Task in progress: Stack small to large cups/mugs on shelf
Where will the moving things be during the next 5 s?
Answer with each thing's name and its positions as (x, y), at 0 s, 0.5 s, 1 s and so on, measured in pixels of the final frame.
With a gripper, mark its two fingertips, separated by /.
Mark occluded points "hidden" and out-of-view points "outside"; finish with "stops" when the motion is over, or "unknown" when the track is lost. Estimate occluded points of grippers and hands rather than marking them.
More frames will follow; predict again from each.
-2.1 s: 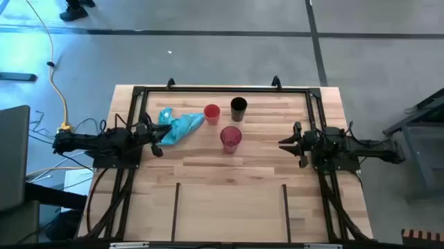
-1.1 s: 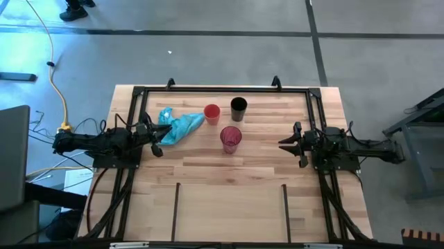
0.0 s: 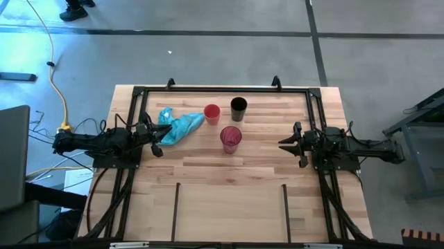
robot's left gripper: (172, 126)/(172, 127) (172, 126)/(172, 127) (172, 128)/(172, 129) (171, 127)/(171, 128) (174, 137)/(174, 137) stops
robot's right gripper: (279, 146)/(278, 143) (279, 146)/(278, 143) (278, 143)/(278, 139) (279, 138)/(279, 136) (280, 136)/(279, 135) (303, 122)/(301, 120) (278, 121)/(278, 117) (255, 101)/(257, 98) (247, 126)/(248, 123) (241, 132)/(243, 129) (236, 130)/(239, 126)

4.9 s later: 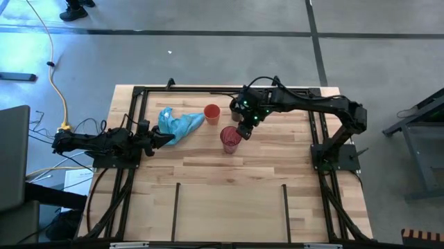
translucent pink cup: (231, 139) (231, 139) (231, 139) (231, 139) (232, 140) (237, 139) (251, 139) (267, 148) (271, 165) (269, 181) (268, 196)
robot's right gripper: (237, 131)/(240, 127) (234, 130)/(236, 125) (233, 130)/(234, 125) (233, 131)/(235, 126) (233, 131)/(234, 129) (235, 128)/(235, 128) (258, 125)/(258, 125) (273, 136)/(273, 136) (273, 145)/(273, 145) (269, 169)/(269, 169) (271, 180)/(271, 180)

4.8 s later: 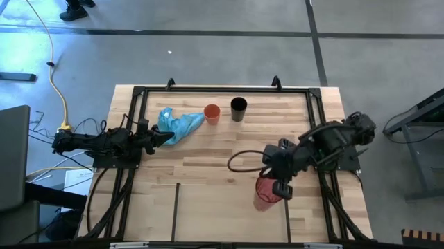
translucent pink cup: (268, 193) (268, 200) (268, 207) (268, 205) (268, 205) (269, 207) stops
robot's right gripper: (270, 177)/(270, 177) (270, 187)/(270, 187) (272, 192)/(272, 192) (275, 190)/(275, 190) (274, 191)/(274, 191) (273, 194)/(274, 192) (271, 199)/(272, 197) (269, 200)/(270, 196) (270, 200)/(272, 194) (270, 201)/(271, 195) (278, 182)/(279, 175)

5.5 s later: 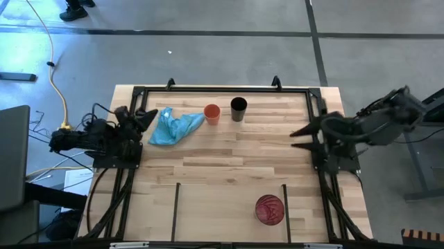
robot's left gripper: (158, 110)/(158, 111) (190, 102)/(191, 104) (221, 91)/(222, 92) (232, 91)/(232, 92) (236, 94)/(237, 95) (236, 94)/(237, 95) (236, 94)/(237, 95) (235, 97)/(236, 97) (234, 98)/(235, 99) (230, 94)/(236, 99) (231, 94)/(237, 99)
robot's right gripper: (292, 143)/(291, 135) (308, 122)/(307, 113) (311, 126)/(310, 118) (315, 122)/(314, 114) stops

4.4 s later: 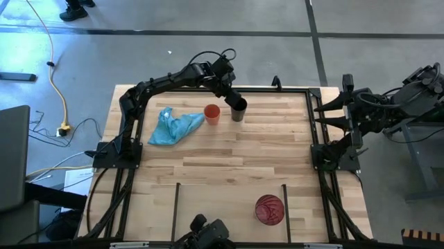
robot's left gripper: (230, 94)/(235, 99) (230, 94)/(236, 99) (228, 99)/(235, 103) (232, 103)/(238, 106) (235, 114)/(241, 115) (236, 113)/(242, 114) (232, 105)/(238, 106) (223, 99)/(229, 101) (229, 107)/(234, 109) (223, 99)/(227, 103) (222, 97)/(224, 103)
robot's right gripper: (315, 120)/(314, 111) (315, 120)/(314, 112) (314, 121)/(313, 113) (312, 126)/(311, 117) (312, 126)/(311, 118) (313, 129)/(311, 121) (314, 132)/(311, 124) (313, 132)/(311, 124) (307, 94)/(310, 88) (291, 98)/(295, 93) (268, 94)/(271, 92)

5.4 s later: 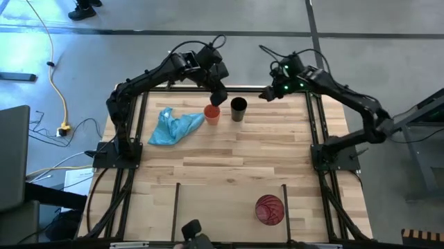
robot's left gripper: (225, 87)/(227, 94) (223, 84)/(227, 89) (223, 86)/(227, 91) (223, 88)/(227, 93) (217, 93)/(220, 99) (207, 100)/(210, 106) (222, 90)/(224, 97) (223, 98)/(227, 103) (231, 93)/(236, 96) (232, 96)/(238, 99) (228, 97)/(233, 100)
robot's right gripper: (258, 97)/(261, 96) (253, 95)/(256, 95) (251, 97)/(254, 97) (255, 109)/(258, 109) (242, 109)/(246, 109) (238, 100)/(242, 101) (240, 106)/(245, 107) (246, 103)/(250, 103) (261, 98)/(264, 98) stops

